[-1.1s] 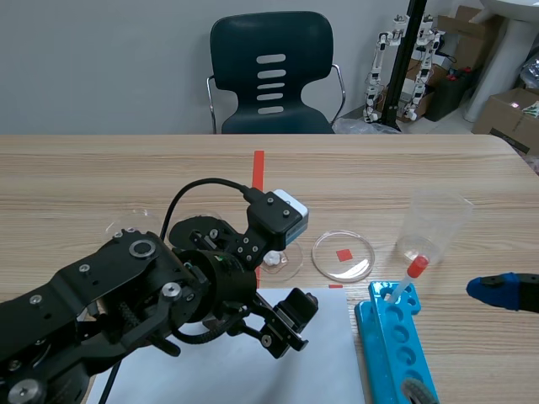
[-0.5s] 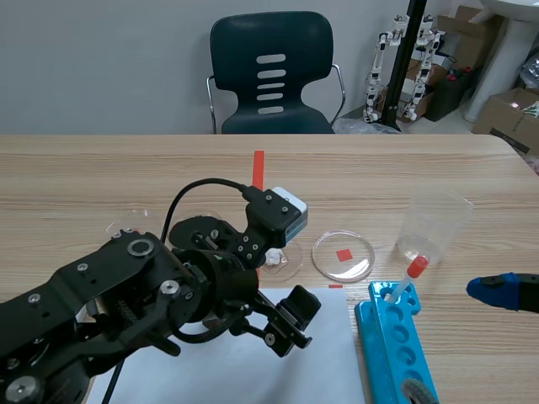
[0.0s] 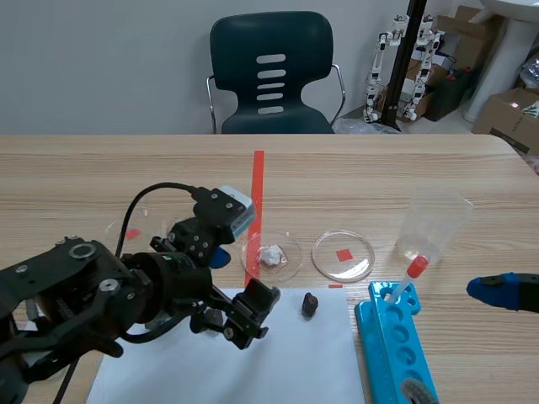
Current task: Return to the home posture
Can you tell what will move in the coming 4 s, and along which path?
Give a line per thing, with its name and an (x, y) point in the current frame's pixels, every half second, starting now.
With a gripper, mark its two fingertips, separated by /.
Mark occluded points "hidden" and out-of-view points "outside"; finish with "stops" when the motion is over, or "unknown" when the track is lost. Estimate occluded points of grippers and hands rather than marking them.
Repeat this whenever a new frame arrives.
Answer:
robot's left gripper: (228, 261)/(269, 288) (125, 219)/(172, 234) (32, 188)/(92, 199) outside/(36, 208) outside/(20, 212) outside/(26, 223) stops

